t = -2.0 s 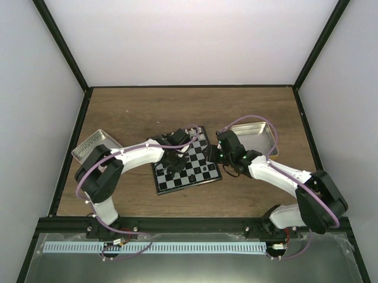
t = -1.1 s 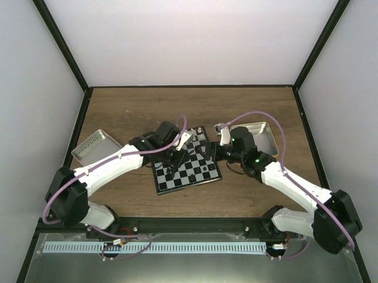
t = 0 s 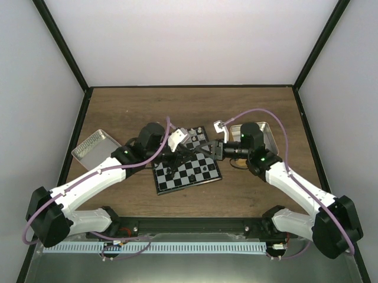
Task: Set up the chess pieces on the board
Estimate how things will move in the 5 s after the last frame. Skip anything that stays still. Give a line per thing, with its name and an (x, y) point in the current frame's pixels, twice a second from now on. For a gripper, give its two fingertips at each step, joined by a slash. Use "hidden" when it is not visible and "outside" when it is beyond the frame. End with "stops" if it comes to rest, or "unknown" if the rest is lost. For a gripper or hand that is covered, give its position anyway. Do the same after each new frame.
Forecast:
black chess piece: (196, 151) (192, 153) hidden hidden hidden hidden hidden hidden hidden (169, 130) (169, 126)
robot's left gripper: (192, 153)/(195, 155) (189, 151)/(192, 154) (163, 134)/(167, 136) (155, 130)/(160, 131) (156, 131)/(160, 131) (155, 130)/(159, 131) (155, 130)/(159, 131) (155, 130)/(160, 131) (156, 130)/(160, 131) (167, 129)/(170, 129) (170, 126)/(171, 125)
robot's right gripper: (197, 148)/(198, 147) (201, 140)/(202, 140) (194, 148)/(196, 148) (191, 157)/(192, 157) (182, 167)/(183, 166) (178, 181)/(179, 180) (176, 183)/(177, 182) (173, 183)/(178, 178) (170, 164)/(181, 157) (172, 150)/(183, 143) (172, 147)/(181, 140)

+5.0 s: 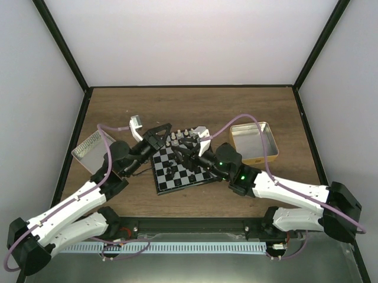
black chess piece: (169, 126) (169, 126) (169, 127) (169, 127) (170, 128) (172, 130) (175, 132) (175, 133) (174, 132) (174, 130) (175, 129)
robot's left gripper: (169, 126)/(171, 125) (168, 127)/(169, 125) (169, 128)/(170, 126) (169, 128)/(170, 126) (170, 130)/(171, 127) (169, 132)/(172, 127) (171, 132)/(178, 128) (174, 135)/(176, 134) (172, 131)/(173, 130) (173, 129)/(174, 128) (174, 128)/(175, 127)
robot's right gripper: (172, 147)/(181, 139) (171, 143)/(179, 135) (168, 139)/(174, 132) (167, 137)/(172, 132) (170, 133)/(172, 131) (170, 132)/(172, 131) (175, 138)/(176, 136) (174, 139)/(176, 138) (179, 142)/(187, 132) (178, 137)/(181, 135) (177, 134)/(178, 134)

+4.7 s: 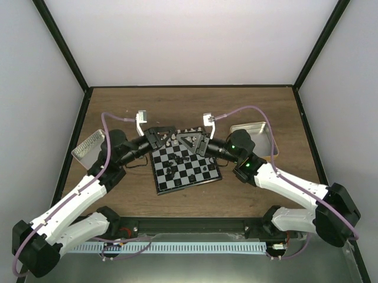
black chess piece: (175, 129) (175, 128) (180, 128) hidden hidden hidden hidden (200, 176) stops
robot's left gripper: (174, 129)/(175, 128) (175, 128)/(175, 128) (171, 131)/(176, 128) (133, 132)/(147, 127) (124, 137)/(141, 133) (122, 140)/(141, 137) (121, 140)/(140, 137) (121, 140)/(140, 137) (121, 140)/(140, 137) (122, 140)/(141, 137) (142, 144)/(157, 144)
robot's right gripper: (177, 136)/(179, 135) (177, 133)/(178, 133) (180, 128)/(180, 128) (199, 140)/(201, 140) (209, 158)/(211, 158) (207, 169)/(208, 169) (202, 173)/(203, 173) (200, 175)/(201, 175) (198, 176)/(202, 175) (197, 172)/(203, 170) (200, 152)/(209, 152)

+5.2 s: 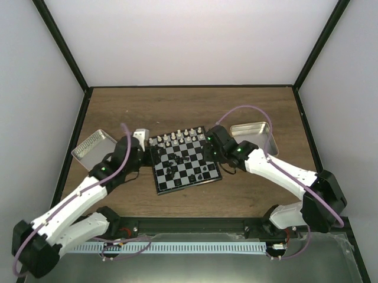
black pawn: (175, 169) (175, 169) hidden hidden hidden hidden hidden hidden hidden hidden (191, 172)
robot's left gripper: (152, 148)/(163, 149) (169, 159)/(179, 160) (170, 163)/(176, 163) (172, 165)/(177, 165) (174, 165)/(176, 165) (189, 164)/(190, 164) (191, 165)/(193, 165) (191, 167)/(193, 168) (189, 168)/(193, 169) (188, 165)/(193, 167) (166, 152)/(173, 152)

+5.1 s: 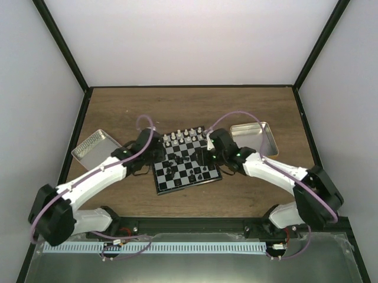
robot's left gripper: (157, 150)/(165, 149) (146, 148)/(154, 145) stops
robot's right gripper: (192, 156)/(201, 154) (177, 161)/(183, 159) (178, 160)/(181, 159) (180, 159)/(181, 159) (182, 163)/(183, 163) (182, 172)/(183, 171) stops

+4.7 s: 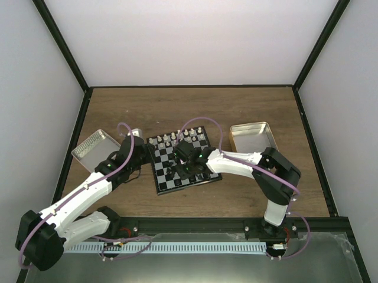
robot's left gripper: (145, 149)/(154, 146) (146, 149)/(155, 146) (146, 149)/(155, 146) (146, 148)/(155, 146) (146, 148)/(155, 146) (146, 148)/(155, 146) (146, 149)/(156, 146) (147, 149)/(157, 146) (153, 148)/(166, 144) (167, 147)/(173, 144) (171, 147)/(171, 147)
robot's right gripper: (181, 172)/(183, 171) (182, 173)/(184, 172) (180, 171)/(186, 168) (185, 155)/(191, 152) (184, 160)/(190, 156) (186, 157)/(190, 155) (188, 158)/(192, 155) (188, 159)/(191, 157) (179, 155)/(181, 152) (172, 152)/(174, 149) (170, 154)/(175, 148)

